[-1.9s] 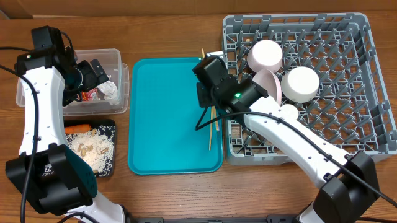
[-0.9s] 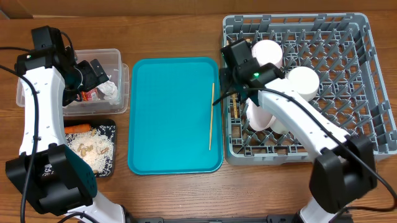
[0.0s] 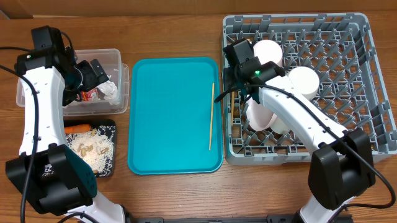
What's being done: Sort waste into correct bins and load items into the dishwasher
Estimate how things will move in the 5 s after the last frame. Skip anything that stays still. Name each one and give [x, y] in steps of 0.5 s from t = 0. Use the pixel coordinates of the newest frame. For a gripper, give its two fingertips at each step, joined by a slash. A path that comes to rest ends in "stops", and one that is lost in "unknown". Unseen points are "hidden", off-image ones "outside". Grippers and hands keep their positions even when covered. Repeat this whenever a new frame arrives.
wooden chopstick: [212, 116] [212, 116] [212, 116] [212, 116] [212, 116] [212, 116] [212, 116] [212, 116] [209, 116] [204, 116] [201, 115]
robot's right gripper: [234, 78]/[241, 77] [220, 75]/[229, 76] [182, 101]/[193, 101] [200, 105]/[211, 106] [202, 107]/[213, 108] [201, 111]/[212, 112] [200, 109]/[213, 108] [200, 112]/[213, 111] [198, 112]/[213, 112] [198, 113]/[208, 113] [202, 113]/[203, 113]

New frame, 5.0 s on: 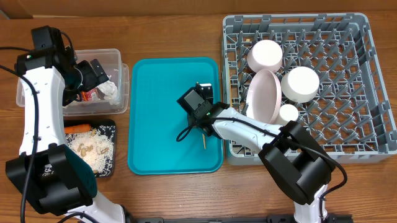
wooden chopstick: [201, 115] [201, 115] [199, 115] [200, 115] [205, 95] [212, 79] [221, 84] [230, 89] [231, 94] stops
robot's right gripper: [202, 113]/[203, 113] [201, 113]/[204, 113] [200, 111]/[202, 111] [199, 110]/[203, 110] [199, 108]/[200, 108] [223, 72]/[223, 72] [235, 75]/[235, 75] [230, 78]/[240, 77] [234, 54]/[270, 53] [233, 56]/[269, 55] [252, 63]/[290, 62]

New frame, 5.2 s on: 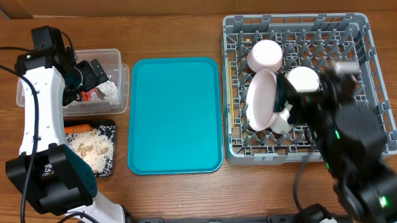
robot's left gripper: [78, 96]/[105, 79] [78, 96]/[105, 79] [78, 96]/[105, 79] [78, 96]/[105, 79] [78, 96]/[105, 79] [78, 96]/[105, 79] [78, 96]/[105, 79] [78, 96]/[105, 79] [78, 96]/[105, 79] [86, 89]/[115, 74] [90, 75]/[126, 64]
robot's right gripper: [279, 76]/[319, 76] [293, 110]/[329, 110] [284, 123]/[316, 119] [277, 127]/[308, 121] [279, 127]/[309, 124] [279, 128]/[312, 123] stops

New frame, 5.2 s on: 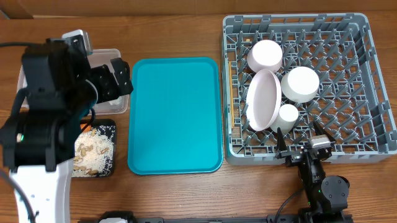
robot's left gripper: [88, 77]/[125, 66] [80, 82]/[120, 72] [104, 134]/[138, 125] [120, 142]/[147, 133] [124, 141]/[149, 133] [122, 142]/[148, 135] [118, 138]/[147, 136] [112, 130]/[144, 131] stops

